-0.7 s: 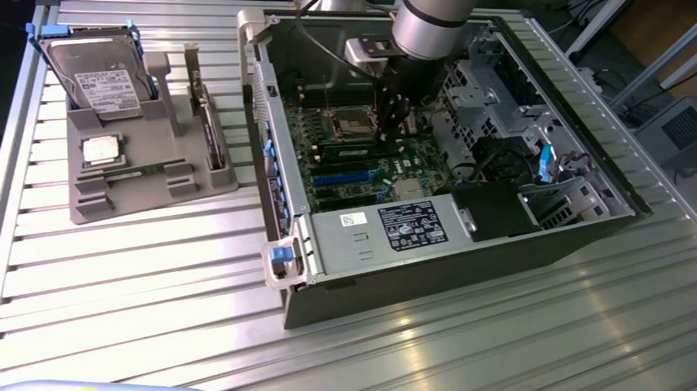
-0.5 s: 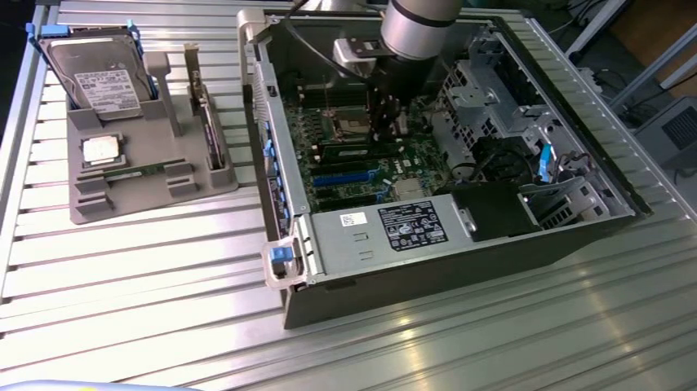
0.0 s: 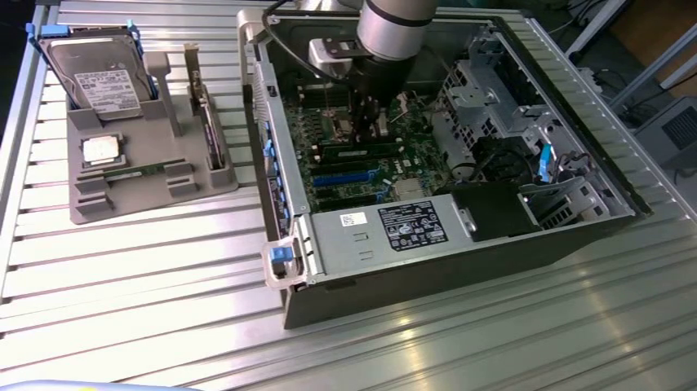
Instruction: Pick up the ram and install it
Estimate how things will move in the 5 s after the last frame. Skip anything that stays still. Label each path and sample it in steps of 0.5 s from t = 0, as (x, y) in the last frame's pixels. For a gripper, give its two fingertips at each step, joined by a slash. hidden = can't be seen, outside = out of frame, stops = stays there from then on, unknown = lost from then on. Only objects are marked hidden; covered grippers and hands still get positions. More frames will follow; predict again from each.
gripper: (355, 148)/(356, 148) (343, 149)/(343, 149) (340, 149)/(340, 149) (340, 150)/(340, 150) (339, 151)/(340, 151) (339, 151)/(339, 151) (339, 151)/(340, 151) (343, 147)/(343, 147) (362, 145)/(362, 146) (380, 144)/(380, 144) (392, 142)/(393, 142)

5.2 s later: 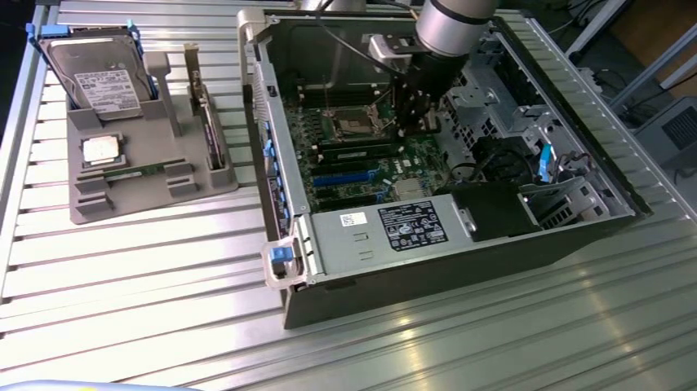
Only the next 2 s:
gripper: (399, 141)/(399, 141) (413, 138)/(413, 139) (426, 135)/(426, 135) (434, 127)/(435, 127) (443, 119)/(444, 119)

